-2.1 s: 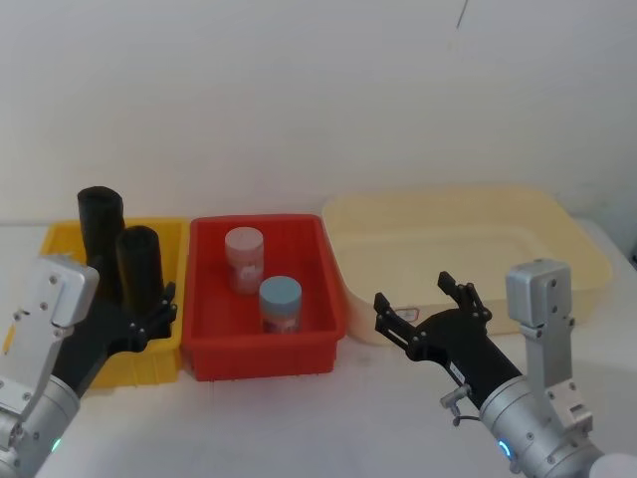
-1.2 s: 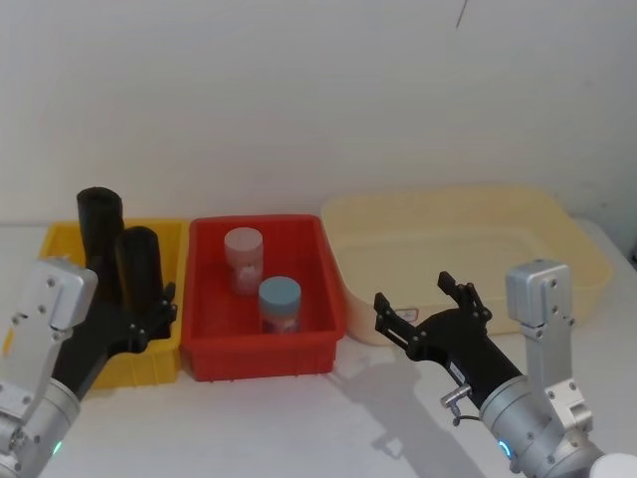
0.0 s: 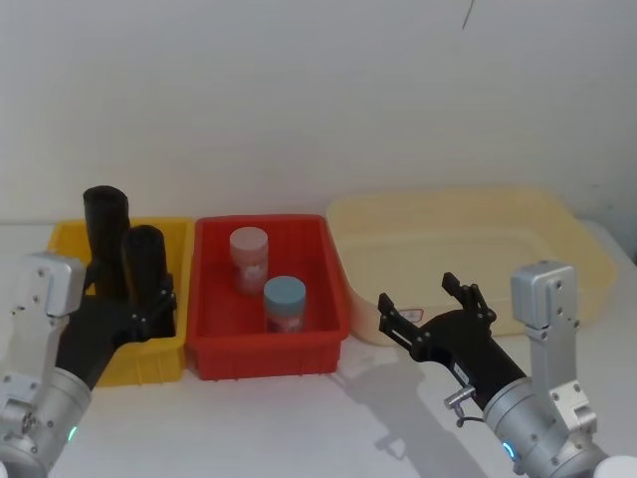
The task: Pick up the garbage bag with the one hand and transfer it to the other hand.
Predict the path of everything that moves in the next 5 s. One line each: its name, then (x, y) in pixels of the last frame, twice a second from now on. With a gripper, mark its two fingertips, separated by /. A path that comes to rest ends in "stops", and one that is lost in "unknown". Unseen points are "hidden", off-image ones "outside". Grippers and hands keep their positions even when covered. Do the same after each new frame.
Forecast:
black garbage bag roll: (146, 282) (148, 282) (154, 281) (159, 271) (179, 232) (244, 198) (323, 194) (363, 207) (379, 209) (385, 210) (386, 211)
left gripper: (96, 262)/(169, 278) (114, 252)/(183, 266) (119, 244)/(182, 255) (139, 233)/(180, 240) (163, 190)/(204, 199) (231, 154)/(270, 169) (316, 149)/(347, 170) (356, 160)/(387, 179) (371, 162)/(403, 182) (377, 162)/(408, 183) (379, 162)/(410, 183)
right gripper: (383, 297)/(448, 276) (383, 297)/(448, 276) (383, 297)/(448, 276) (383, 297)/(448, 276) (383, 297)/(448, 276) (379, 297)/(444, 275) (379, 297)/(444, 275) (379, 297)/(444, 275) (378, 295)/(443, 272) (368, 283)/(433, 259) (351, 266)/(416, 245)

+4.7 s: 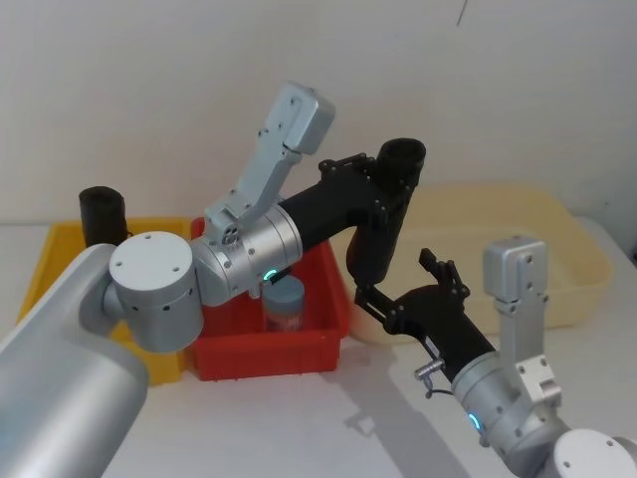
black garbage bag roll: (386, 211) (386, 211) (386, 211) (390, 211) (396, 208) (403, 203) (409, 198) (428, 209) (455, 230) (482, 251) (493, 260)
left gripper: (378, 162)/(409, 183) (379, 162)/(410, 183) (379, 162)/(410, 183) (383, 162)/(414, 184) (384, 160)/(421, 184) (384, 155)/(428, 185) (383, 150)/(436, 185) (379, 148)/(435, 185) (372, 147)/(428, 184) (364, 147)/(422, 183) (310, 162)/(372, 194)
right gripper: (360, 277)/(425, 252) (345, 258)/(410, 241) (336, 245)/(399, 230) (351, 240)/(397, 231) (360, 235)/(400, 229) (365, 230)/(406, 225) (371, 225)/(412, 220) (396, 214)/(442, 210) (434, 199)/(489, 195) (472, 184)/(537, 181) (453, 191)/(519, 179)

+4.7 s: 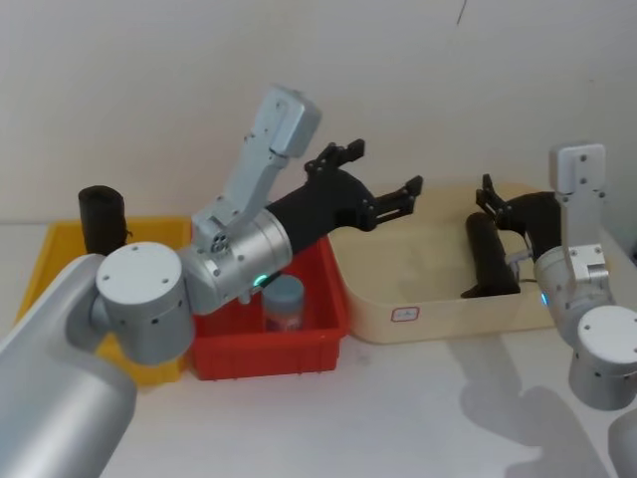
left gripper: (361, 146)/(419, 182) (275, 172)/(341, 203) (189, 198)/(264, 223) (107, 228)/(180, 249) (31, 264)/(88, 285) (0, 285)/(37, 305) (0, 291)/(23, 310) stops
right gripper: (487, 178)/(555, 175) (430, 200)/(495, 181) (373, 222)/(435, 187) (327, 245)/(385, 201) (298, 271)/(350, 228) (278, 290)/(328, 249) (269, 299)/(317, 260) (264, 309)/(310, 268) (263, 309)/(307, 270) (268, 298)/(299, 273) (266, 296)/(297, 273)

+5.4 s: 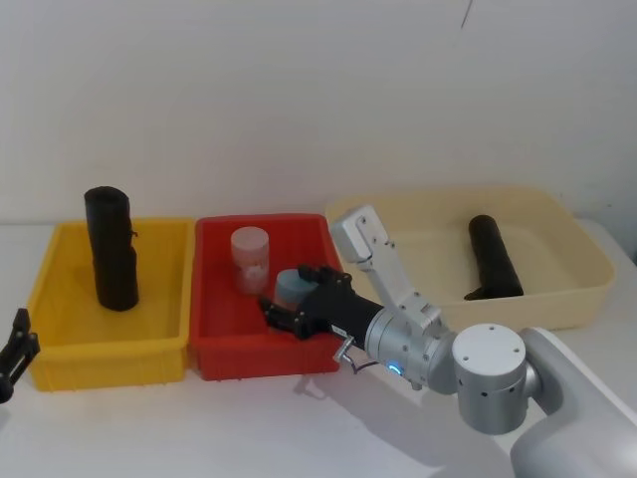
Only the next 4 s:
small jar with blue lid: (294, 301) (288, 307) (284, 307) (284, 298) (284, 290) (284, 282) (333, 218) (405, 194) (397, 267)
right gripper: (261, 300)/(301, 270) (256, 302)/(304, 264) (251, 307)/(298, 268) (254, 293)/(297, 260) (258, 280)/(297, 251) (262, 266)/(297, 243) (316, 195)/(354, 179) (387, 170)/(428, 158) (401, 195)/(456, 179)

